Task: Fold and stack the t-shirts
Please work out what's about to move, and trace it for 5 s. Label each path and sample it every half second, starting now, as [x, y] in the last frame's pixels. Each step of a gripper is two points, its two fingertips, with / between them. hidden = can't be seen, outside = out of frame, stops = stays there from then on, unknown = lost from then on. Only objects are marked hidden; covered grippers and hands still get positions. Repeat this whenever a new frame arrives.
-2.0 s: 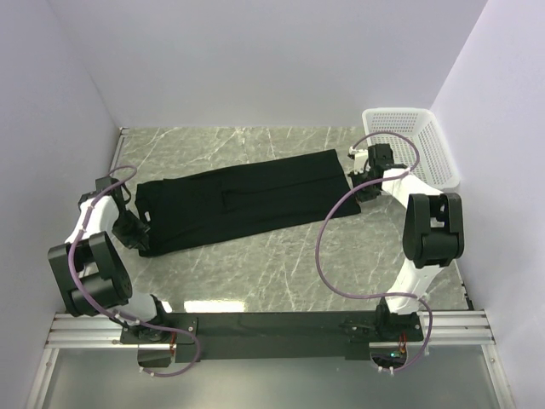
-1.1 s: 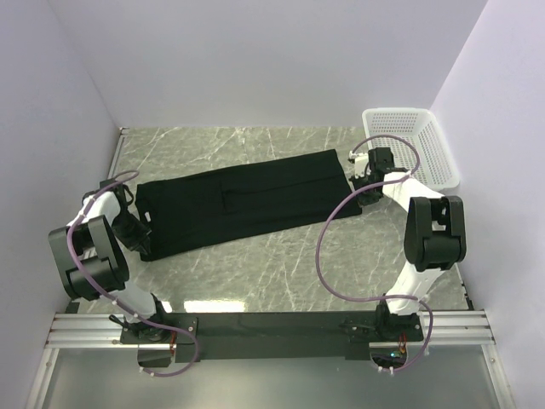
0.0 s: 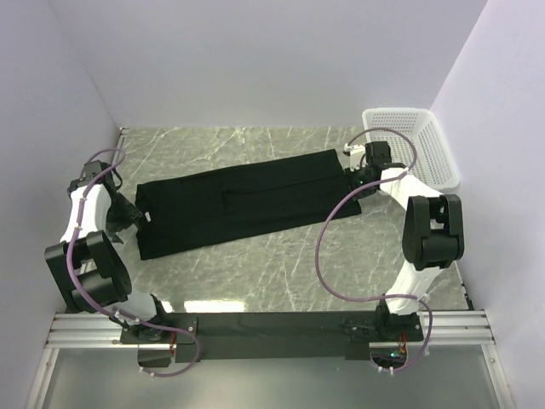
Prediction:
robot's left gripper: [123, 241]/[138, 229] [147, 222]/[156, 213] [159, 216]/[164, 211] [154, 214]/[161, 208] [147, 209]/[156, 202] [155, 223]/[163, 218] [156, 226]/[159, 225] [153, 225]/[153, 225] [140, 220]/[152, 213] [121, 195]/[141, 181] [172, 224]/[185, 210]
robot's right gripper: [349, 197]/[356, 195] [337, 184]/[339, 183] [330, 195]/[330, 195] [334, 199]/[335, 198] [337, 201]/[338, 200] [342, 204]/[344, 204] [343, 202]/[345, 201] [344, 205]/[345, 205] [345, 205]/[347, 205] [347, 199]/[348, 198] [309, 201]/[310, 200]

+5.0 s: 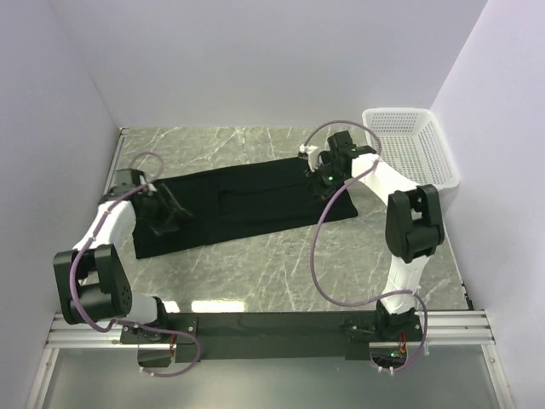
robot's left gripper: [177, 226]/[189, 213] [193, 237]/[202, 226] [193, 238]/[202, 228] [187, 228]/[200, 215] [174, 214]/[189, 201] [179, 229]/[193, 215] [180, 234]/[194, 220] [180, 235]/[195, 221] [180, 235]/[194, 222] [174, 231]/[189, 218] [130, 202]/[146, 187]
robot's right gripper: [308, 202]/[309, 201] [302, 213]/[303, 213] [296, 215]/[297, 215] [297, 205]/[299, 204] [332, 181]/[339, 177] [341, 190]/[346, 184] [341, 192]/[342, 191] [341, 185]/[341, 185] [344, 185]/[344, 185] [341, 183]/[347, 178] [320, 171]/[326, 166]

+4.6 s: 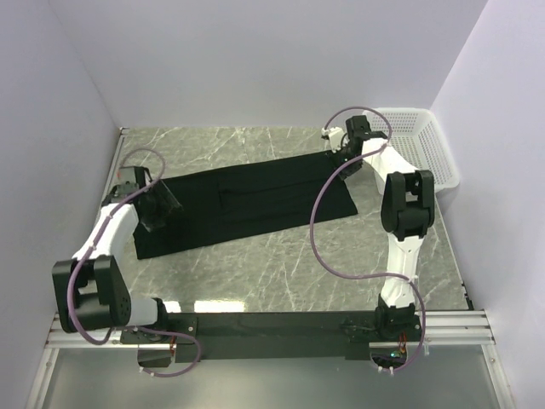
black t-shirt: [242, 204] [242, 204] [242, 204] [240, 201] [236, 194] [233, 188] [233, 188] [233, 188] [235, 193] [241, 212] [245, 231]
robot's left gripper: [164, 222]/[180, 208] [131, 199]/[146, 184] [136, 191]/[145, 184] [142, 179]/[142, 179] [150, 152]/[153, 149] [127, 138]/[142, 123] [90, 179]/[111, 157] [109, 204]/[127, 181] [113, 209]/[130, 186] [122, 217]/[138, 194] [127, 222]/[143, 199]
robot's right gripper: [336, 180]/[343, 176] [317, 173]/[323, 168] [315, 182]/[321, 178] [315, 182]/[321, 178] [318, 182]/[323, 178] [305, 211]/[304, 200] [288, 228]/[287, 217] [287, 229]/[286, 218] [286, 224]/[286, 224] [276, 264]/[276, 264] [257, 246]/[256, 233]

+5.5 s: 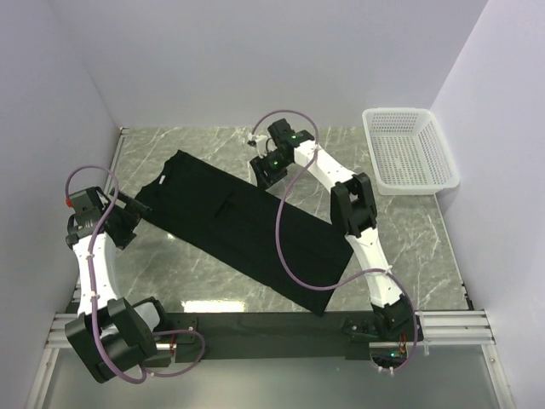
black t-shirt: [245, 231] [245, 231] [245, 231] [254, 219] [263, 211] [269, 209] [269, 209] [257, 207] [239, 204] stops
robot's left gripper: [135, 233]/[149, 209] [138, 238]/[151, 213] [139, 237]/[151, 212] [139, 236]/[151, 212] [147, 233]/[157, 211] [171, 213]/[180, 197] [174, 189]/[175, 187] [151, 173]/[151, 173] [135, 176]/[141, 167] [150, 167]/[163, 152] [232, 249]/[242, 234]
robot's right gripper: [258, 192]/[266, 187] [259, 193]/[268, 189] [261, 195]/[262, 195] [266, 188]/[266, 188] [291, 173]/[292, 173] [293, 161]/[303, 159] [301, 157]/[311, 154] [310, 157]/[321, 155] [314, 171]/[323, 164] [327, 198]/[327, 183] [338, 233]/[331, 217]

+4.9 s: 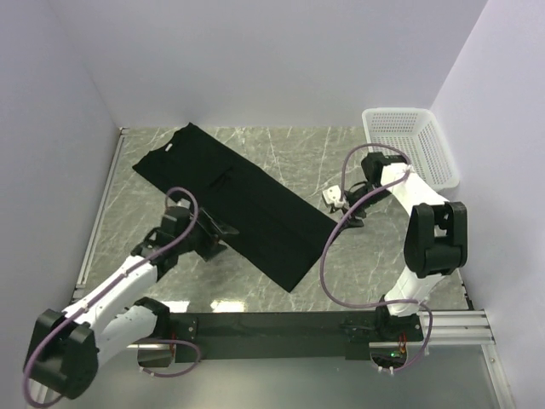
black t-shirt: [239, 204] [239, 204] [239, 204] [239, 204] [239, 204] [239, 204] [239, 204] [236, 205] [233, 211] stops
robot's left gripper: [226, 246]/[236, 231] [270, 282]/[282, 266] [285, 298]/[296, 286] [287, 296]/[297, 285] [284, 294]/[294, 285] [280, 291]/[291, 279] [286, 283]/[289, 280] [277, 286]/[277, 286] [270, 297]/[270, 297] stops
robot's right gripper: [338, 230]/[331, 214] [341, 238]/[334, 221] [341, 244]/[334, 227] [343, 244]/[336, 227] [343, 244]/[337, 227] [344, 246]/[338, 229] [346, 246]/[340, 229] [347, 261]/[339, 244] [335, 260]/[325, 247] [328, 258]/[318, 247] [321, 254]/[321, 254]

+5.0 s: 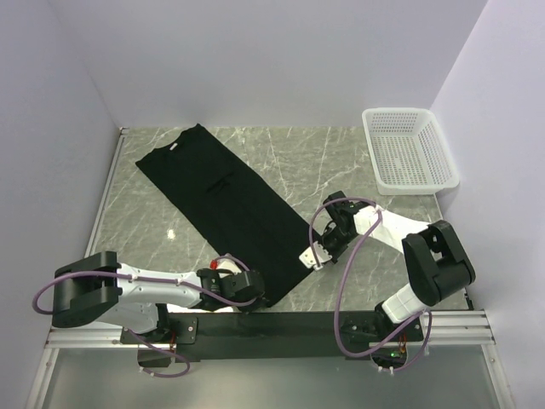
black t-shirt: [231, 213] [227, 206] [222, 199] [219, 195] [217, 194] [215, 192] [214, 191] [213, 190] stops
robot's left gripper: [267, 299]/[267, 299] [268, 293]/[268, 293] [254, 281]/[254, 281] [236, 244]/[236, 244] [221, 238]/[221, 238] [210, 235]/[210, 235] [206, 230]/[206, 230] [202, 224]/[202, 224] [197, 218]/[197, 218] [192, 213]/[192, 213] [190, 213]/[190, 213]
robot's right gripper: [321, 254]/[321, 254] [317, 245]/[317, 245] [304, 220]/[304, 220] [286, 207]/[286, 207] [270, 197]/[270, 197] [261, 183]/[261, 183] [254, 180]/[254, 180] [251, 174]/[251, 174] [248, 173]/[248, 173] [243, 166]/[243, 166] [242, 168]/[242, 168]

